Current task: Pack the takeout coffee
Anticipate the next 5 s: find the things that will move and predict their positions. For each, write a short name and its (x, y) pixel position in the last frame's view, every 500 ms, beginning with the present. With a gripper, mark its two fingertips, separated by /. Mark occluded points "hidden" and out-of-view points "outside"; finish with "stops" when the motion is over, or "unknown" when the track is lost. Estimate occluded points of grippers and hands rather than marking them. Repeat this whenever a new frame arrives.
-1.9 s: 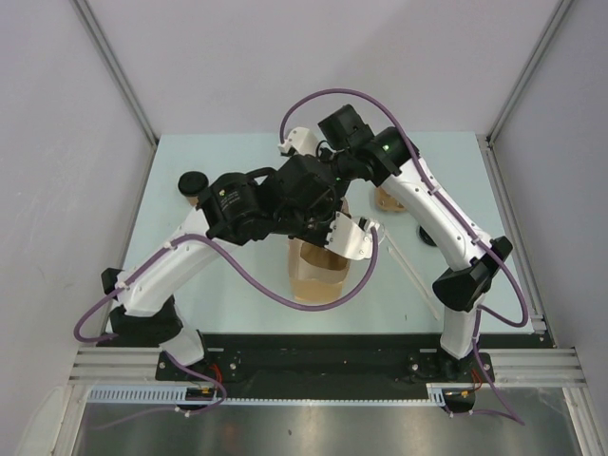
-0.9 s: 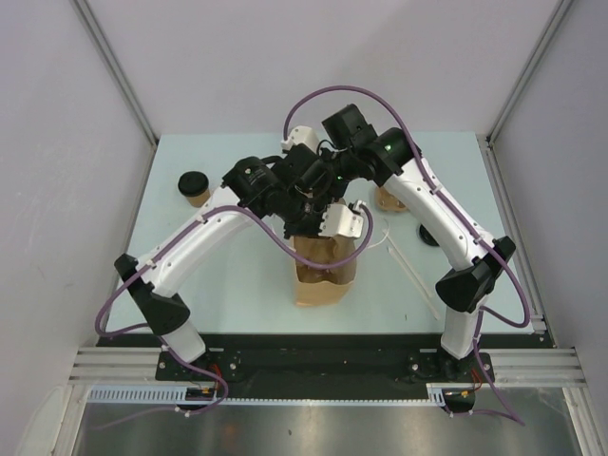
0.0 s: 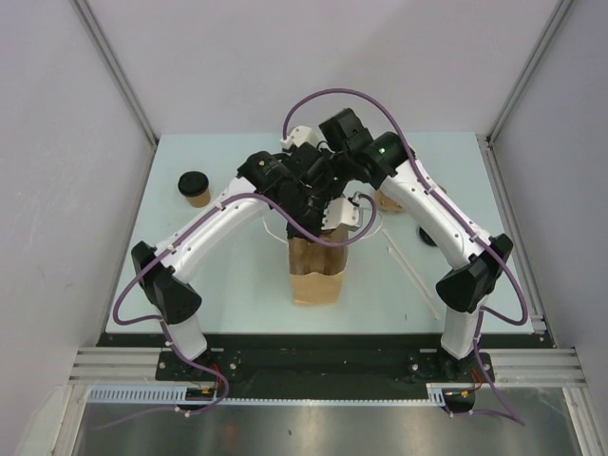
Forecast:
brown paper bag: (318, 250) (320, 250) (321, 250) (319, 250) (316, 250) (315, 250) (315, 252) (316, 262) (320, 267) stops
brown pulp cup carrier: (317, 257) (318, 258) (319, 258) (318, 258) (315, 258) (313, 258) (313, 260) (314, 271) (318, 275) stops
robot's left gripper: (314, 241)/(314, 241) (313, 243)/(313, 243) (313, 241)/(313, 241) (312, 238)/(312, 246) (301, 221)/(302, 239) (296, 225)/(296, 245) (250, 172)/(269, 211) (197, 185)/(226, 200) (186, 166)/(216, 173) (180, 175)/(209, 174) (176, 176)/(204, 175)
robot's right gripper: (314, 195)/(314, 195) (315, 196)/(315, 196) (314, 196)/(314, 196) (315, 196)/(315, 196) (313, 198)/(313, 198) (313, 199)/(313, 199) (318, 201)/(318, 201) (315, 224)/(315, 224) (323, 220)/(323, 220) (333, 206)/(333, 206) (328, 205)/(328, 205)

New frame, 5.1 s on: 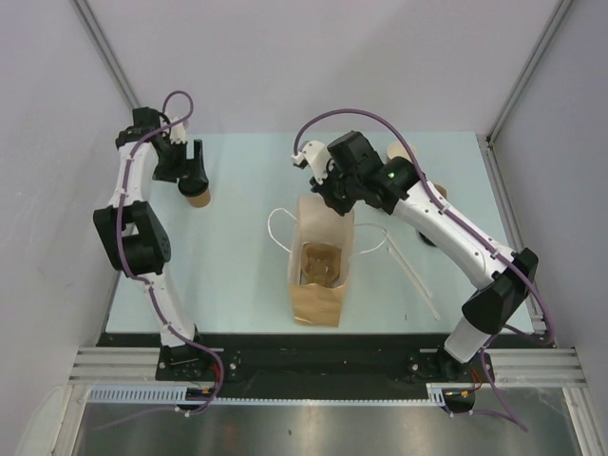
brown paper bag: (321, 262) (321, 260) (322, 259) (322, 258) (322, 258) (322, 258) (317, 252) (312, 242) (312, 238) (306, 236) (302, 241)
brown pulp cup carrier: (320, 275) (320, 275) (319, 273) (319, 273) (319, 273) (319, 273) (315, 265) (311, 256) (311, 251) (305, 250) (303, 252)
coffee cup with black lid: (195, 189) (195, 189) (195, 189) (195, 189) (194, 189) (193, 193) (202, 178) (225, 153) (288, 155) (312, 211) (298, 222)
robot's left gripper: (178, 181)/(205, 180) (177, 183)/(205, 181) (178, 182)/(205, 181) (178, 184)/(205, 182) (178, 184)/(203, 182) (184, 188)/(202, 186) (186, 206)/(206, 206) (203, 131)/(223, 140) (270, 134)/(283, 159) (303, 195)/(314, 218) (290, 206)/(302, 228)
robot's right gripper: (327, 204)/(327, 204) (326, 202)/(326, 202) (326, 200)/(326, 200) (326, 200)/(326, 200) (326, 200)/(326, 200) (326, 200)/(326, 200) (327, 199)/(327, 199) (335, 187)/(335, 187) (335, 182)/(335, 182) (334, 181)/(334, 181) (337, 194)/(337, 194)

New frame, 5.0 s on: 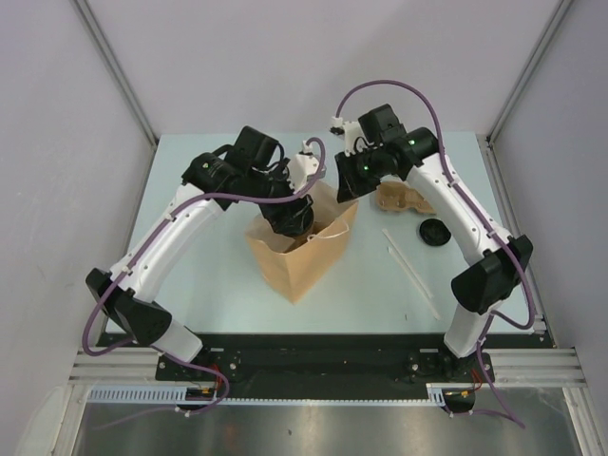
brown paper bag: (302, 241) (303, 244) (304, 247) (303, 246) (300, 245) (298, 245) (299, 240) (294, 251) stops
coffee cup with black lid: (297, 222) (293, 227) (289, 231) (282, 229) (279, 229) (280, 234) hidden hidden hidden hidden hidden
robot's left gripper: (290, 205)/(301, 228) (289, 209)/(298, 234) (286, 215)/(295, 240) (280, 217)/(289, 242) (273, 211)/(283, 235) (275, 217)/(284, 242) (271, 231)/(280, 258) (275, 244)/(282, 272) (289, 237)/(297, 265) (300, 236)/(305, 265) (300, 240)/(303, 268)
robot's right gripper: (338, 200)/(340, 199) (331, 190)/(348, 175) (316, 203)/(321, 179) (309, 196)/(309, 196) (313, 205)/(317, 195) (305, 198)/(305, 198) (307, 200)/(307, 200) (303, 219)/(303, 219) (302, 222)/(302, 222) stops

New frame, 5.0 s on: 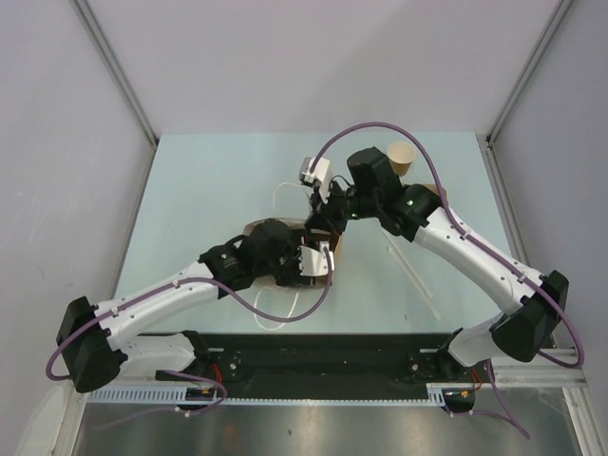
brown paper bag: (293, 253) (295, 246) (299, 239) (302, 231) (304, 229) (304, 229) (305, 228) (307, 223) (309, 219) stops
robot's left gripper: (300, 240)/(303, 268) (282, 229)/(285, 257) (276, 220)/(282, 247) (278, 216)/(288, 241) (278, 214)/(292, 237) (273, 218)/(291, 238) (273, 216)/(293, 233) (278, 214)/(299, 228) (281, 210)/(302, 221) stops
robot's right gripper: (306, 224)/(306, 224) (305, 219)/(305, 219) (306, 215)/(306, 215) (310, 210)/(310, 210) (313, 208)/(313, 208) (312, 210)/(312, 210) (313, 209)/(313, 209) (316, 206)/(316, 206) (320, 194)/(320, 194) stops

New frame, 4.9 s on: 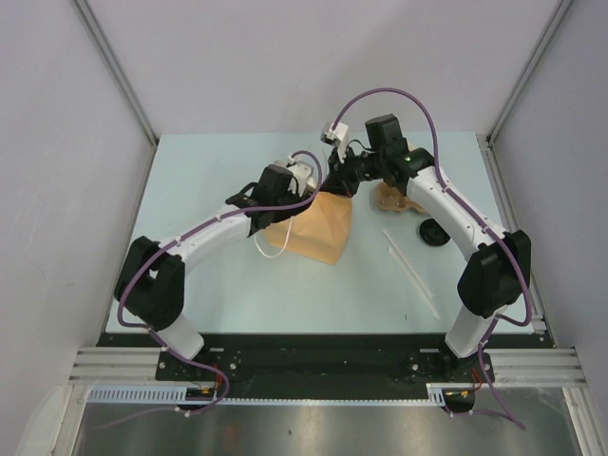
robot's left gripper: (282, 209)/(303, 220) (280, 209)/(307, 221) (283, 191)/(312, 205) (283, 179)/(313, 193) (281, 162)/(312, 178) (247, 130)/(283, 143) (211, 144)/(247, 148) (205, 157)/(241, 161) (207, 158)/(243, 162) (212, 158)/(247, 162) (213, 158)/(247, 162)
robot's right gripper: (321, 191)/(321, 191) (323, 190)/(323, 190) (324, 190)/(324, 190) (324, 193)/(328, 186) (323, 173)/(335, 154) (392, 196)/(408, 184) (396, 244)/(405, 238) (389, 245)/(396, 241) (394, 242)/(394, 242) (397, 238)/(397, 238) (406, 241)/(411, 239)

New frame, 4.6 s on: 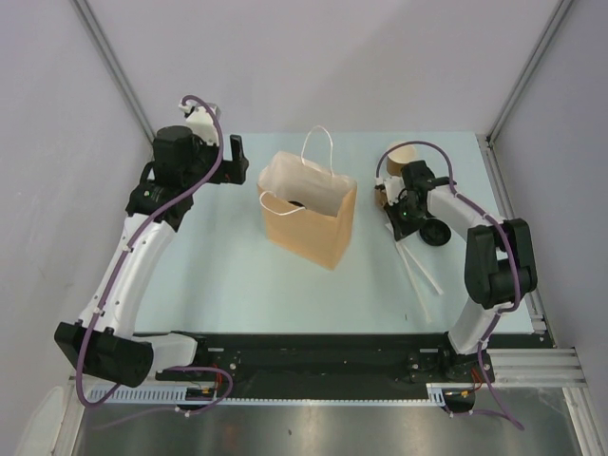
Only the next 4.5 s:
white wrapped straw: (414, 259) (415, 260) (415, 260) (424, 238) (392, 114) (321, 141) (303, 193) (304, 213) stops
robot's left gripper: (212, 157)/(247, 162) (213, 158)/(247, 162) (213, 159)/(248, 163) (212, 159)/(247, 165) (201, 150)/(236, 154) (193, 143)/(229, 147) (194, 149)/(229, 153) (196, 153)/(230, 156) (203, 155)/(232, 157) (212, 227)/(238, 229)
robot's right gripper: (397, 238)/(398, 238) (407, 243)/(411, 240) (402, 255)/(406, 252) (413, 239)/(413, 239) (401, 107)/(401, 107) (304, 129)/(304, 129) (308, 207)/(308, 207) (296, 170)/(307, 152) (363, 130)/(388, 119) (411, 220)/(438, 219)

